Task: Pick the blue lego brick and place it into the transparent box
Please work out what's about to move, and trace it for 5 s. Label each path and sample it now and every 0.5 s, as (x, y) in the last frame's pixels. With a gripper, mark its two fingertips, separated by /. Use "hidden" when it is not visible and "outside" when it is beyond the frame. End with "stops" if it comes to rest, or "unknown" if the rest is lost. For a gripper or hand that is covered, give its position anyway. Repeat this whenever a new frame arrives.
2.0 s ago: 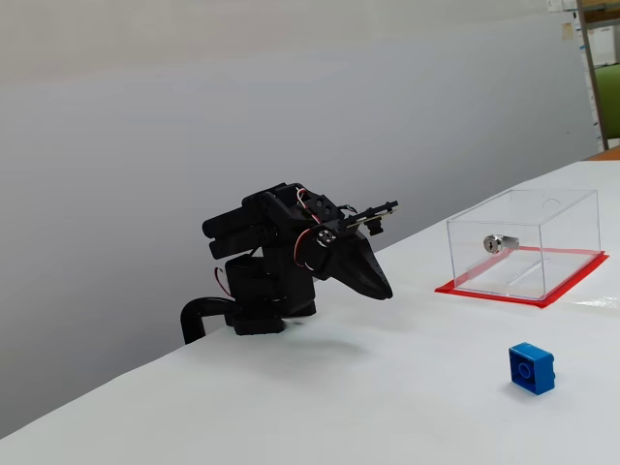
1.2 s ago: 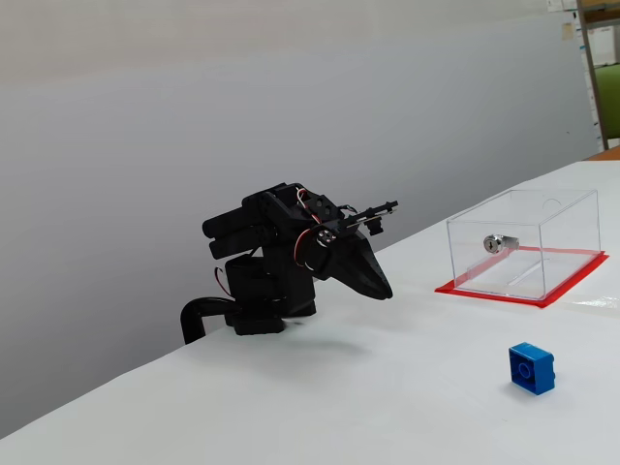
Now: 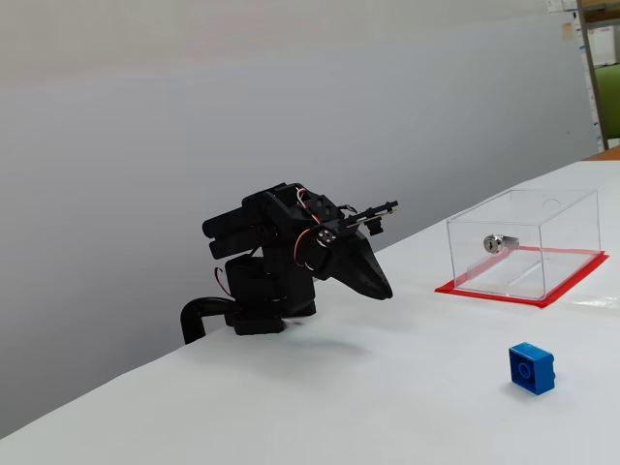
black robot gripper: (386, 298)/(391, 295) (386, 298)/(391, 295) (386, 298)/(391, 295) (386, 298)/(391, 295) (386, 298)/(392, 295) (386, 298)/(392, 295) (387, 297)/(392, 295) (375, 303)/(381, 301) (369, 303)/(376, 301) (389, 284)/(395, 282) (409, 265)/(415, 264)

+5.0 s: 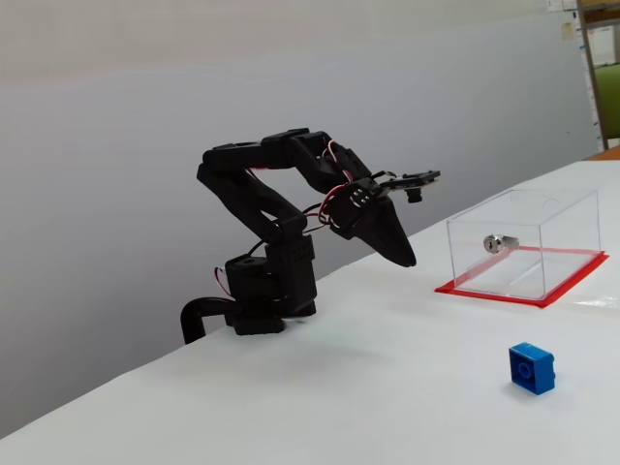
blue lego brick: (532, 368) (532, 368) (532, 368) (532, 368) (532, 368) (532, 368) (532, 368) (536, 365) (543, 360) (539, 330) (525, 258)
black robot gripper: (409, 265)/(415, 264) (458, 240)/(464, 238) (434, 257)/(443, 254) (459, 296)/(472, 290) (479, 321)/(507, 302) (498, 345)/(542, 314) (504, 369)/(551, 338) (523, 378)/(557, 351) (543, 373)/(560, 353) (540, 343)/(555, 323) (528, 270)/(539, 253)

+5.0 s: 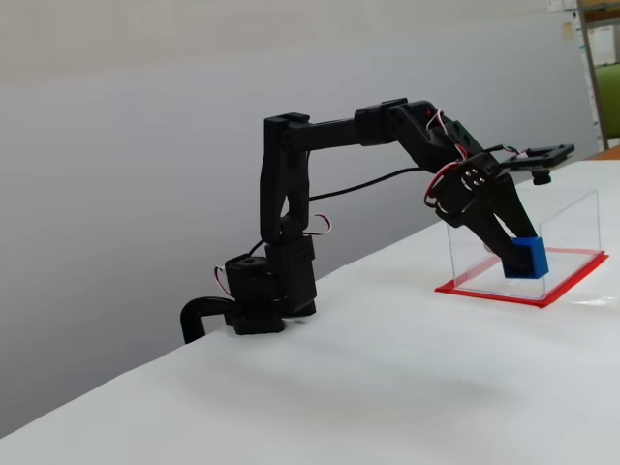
blue lego brick: (525, 258) (501, 173) (505, 142) (511, 145) (515, 165) (549, 209) (575, 246) (570, 253) (567, 258) stops
black robot gripper: (528, 270)/(539, 253) (503, 182)/(512, 168) (512, 150)/(514, 139) (517, 150)/(516, 141) (522, 170)/(516, 160) (525, 170)/(516, 161) (526, 170)/(515, 162) (521, 166)/(514, 161) (506, 169)/(504, 167) (455, 198)/(458, 195) (404, 228)/(412, 224)

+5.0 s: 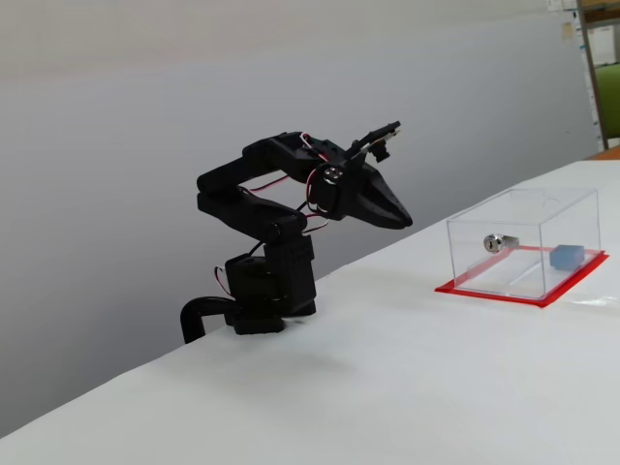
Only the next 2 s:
black robot gripper: (404, 228)/(412, 224) (398, 265)/(405, 261) (392, 290)/(398, 287) (388, 297)/(394, 294) (388, 297)/(394, 294)

